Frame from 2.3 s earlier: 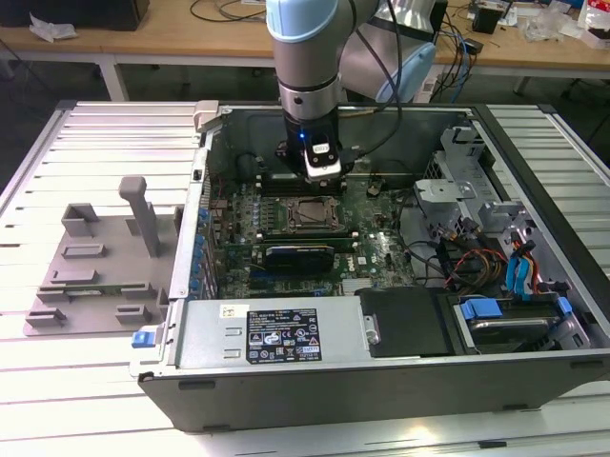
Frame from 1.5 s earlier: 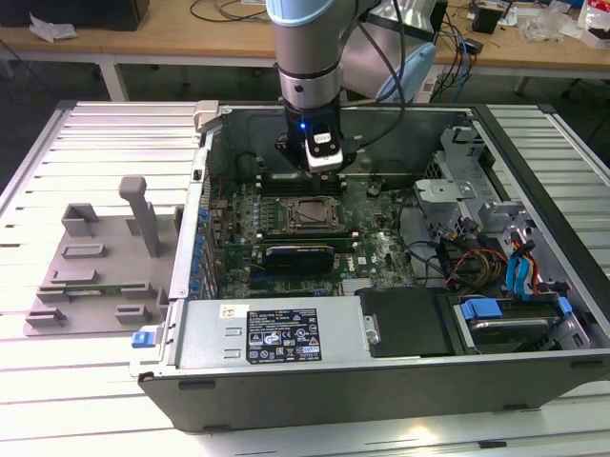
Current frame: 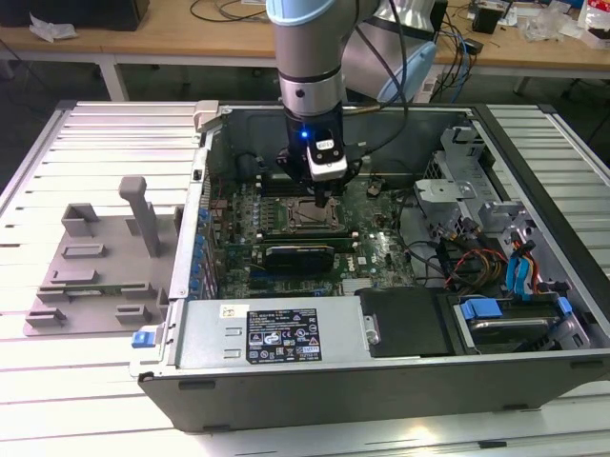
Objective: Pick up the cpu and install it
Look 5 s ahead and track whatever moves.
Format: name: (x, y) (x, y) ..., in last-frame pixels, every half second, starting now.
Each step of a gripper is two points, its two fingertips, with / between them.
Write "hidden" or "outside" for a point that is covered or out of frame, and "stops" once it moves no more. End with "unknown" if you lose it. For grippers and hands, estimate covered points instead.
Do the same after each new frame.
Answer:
gripper: (322, 205)/(322, 205) (313, 207)/(312, 206) (308, 207)/(308, 207) (311, 207)/(311, 207) (315, 207)/(314, 207) (315, 206)/(315, 206) (316, 200)/(316, 200) stops

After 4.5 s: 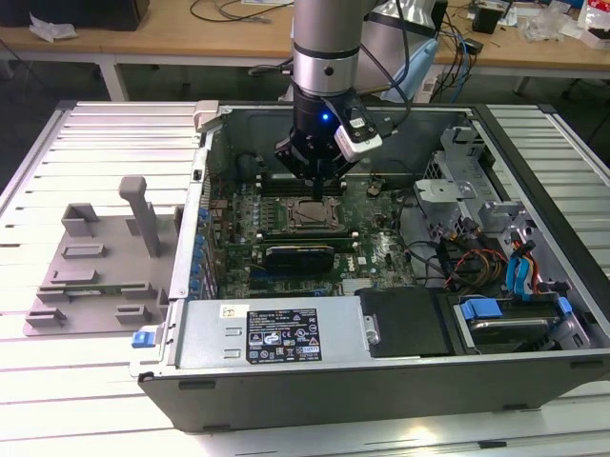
gripper: (317, 198)/(317, 198) (317, 197)/(317, 197) (318, 196)/(317, 196) (318, 200)/(318, 200) (318, 202)/(318, 202) (319, 207)/(319, 207) (318, 213)/(317, 213) (310, 217)/(309, 217) (307, 219)/(307, 219) (303, 223)/(303, 223) (302, 228)/(301, 228)

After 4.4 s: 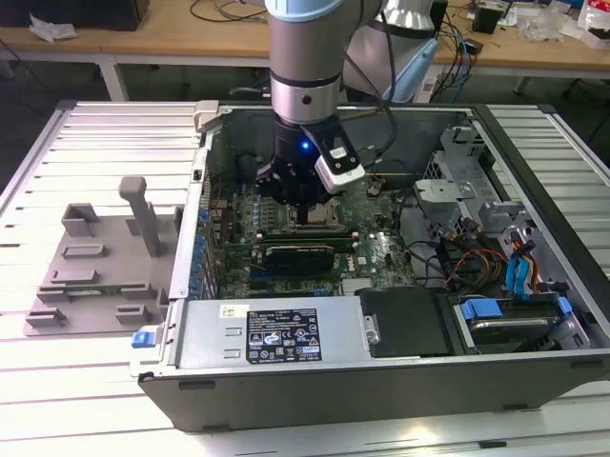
gripper: (303, 222)/(303, 222) (302, 227)/(302, 227) (301, 229)/(300, 229) (298, 228)/(298, 228) (295, 230)/(294, 230) stops

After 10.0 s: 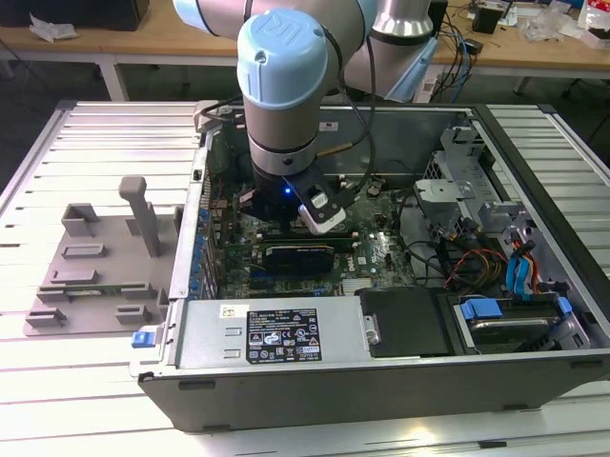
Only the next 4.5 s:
gripper: (286, 227)/(286, 227) (286, 225)/(286, 225) (286, 226)/(285, 226) (285, 226)/(285, 226) (285, 227)/(285, 227) (285, 223)/(285, 223) (286, 217)/(285, 217) (295, 221)/(295, 221) (306, 214)/(306, 214) (316, 210)/(316, 210)

